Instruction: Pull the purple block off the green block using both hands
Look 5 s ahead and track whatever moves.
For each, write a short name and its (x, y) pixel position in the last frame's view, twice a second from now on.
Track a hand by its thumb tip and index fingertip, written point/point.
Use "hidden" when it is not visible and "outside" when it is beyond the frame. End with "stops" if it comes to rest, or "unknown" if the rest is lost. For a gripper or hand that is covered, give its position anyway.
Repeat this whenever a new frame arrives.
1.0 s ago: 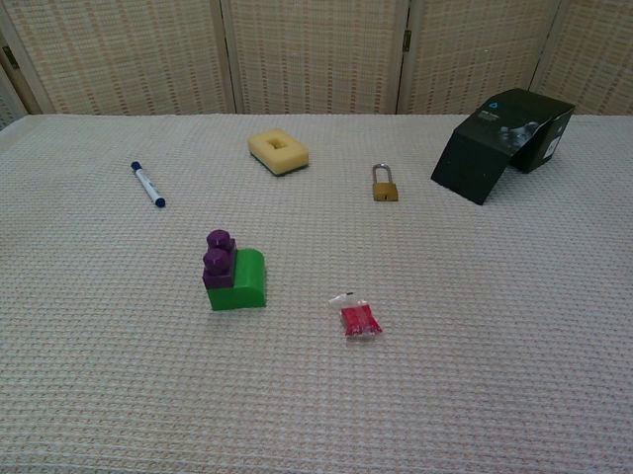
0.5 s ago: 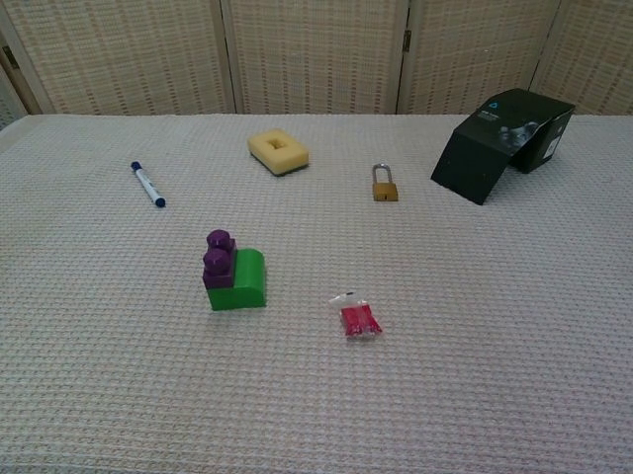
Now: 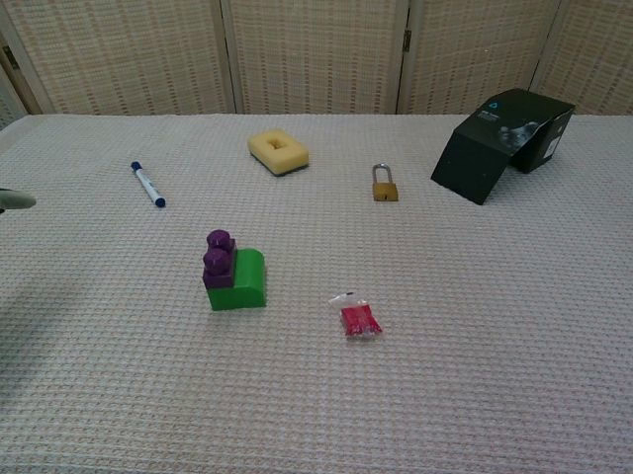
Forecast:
purple block: (220, 260) (220, 260) (220, 260) (220, 260) (220, 260) (220, 260) (219, 260) (217, 254) (209, 230) (205, 222) (224, 210)
green block: (236, 279) (236, 279) (236, 279) (236, 279) (236, 279) (236, 279) (236, 280) (236, 275) (233, 250) (238, 246) (260, 235)
left robot hand: (0, 299)/(35, 201) (92, 295)/(115, 201) (169, 291)/(176, 208) (204, 290)/(206, 221) (214, 293)/(216, 235) (222, 289)/(220, 235) (230, 288)/(223, 236) (229, 279)/(225, 229) (225, 256)/(215, 205) (225, 250)/(207, 199) (247, 239)/(223, 186)
right robot hand: outside outside outside outside outside outside outside outside outside (595, 247)/(550, 142) (447, 260)/(404, 179)

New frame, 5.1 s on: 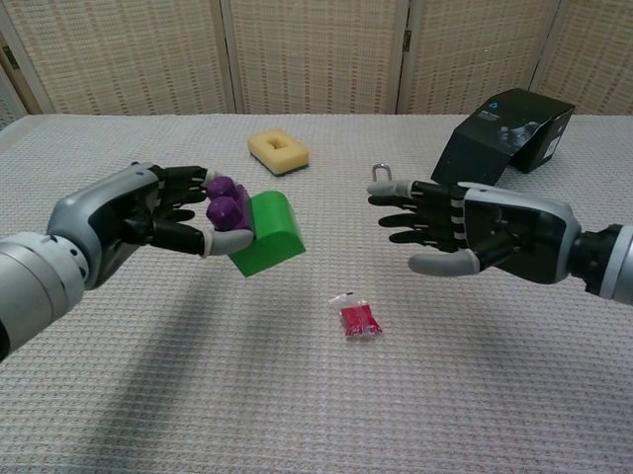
purple block: (229, 207) (246, 206) (264, 207) (265, 201) (265, 197) (265, 190) (246, 172) (189, 171) (148, 224) (155, 248) (166, 257)
green block: (265, 233) (282, 232) (299, 234) (300, 225) (302, 216) (308, 214) (332, 210) (379, 210) (448, 241) (481, 260) (484, 261)
left robot hand: (252, 236)/(228, 183) (270, 234)/(245, 181) (289, 238)/(263, 184) (289, 231)/(263, 177) (285, 224)/(260, 171) (285, 216)/(261, 163) (265, 200)/(245, 143) (205, 196)/(193, 145) (160, 248)/(154, 202) (158, 265)/(155, 215) (156, 267)/(156, 208)
right robot hand: (409, 263)/(368, 189) (350, 247)/(321, 180) (292, 255)/(276, 191) (290, 249)/(280, 187) (292, 239)/(287, 183) (298, 234)/(294, 181) (324, 230)/(321, 179) (376, 234)/(369, 178) (449, 273)/(430, 206) (490, 286)/(460, 211) (501, 280)/(459, 192)

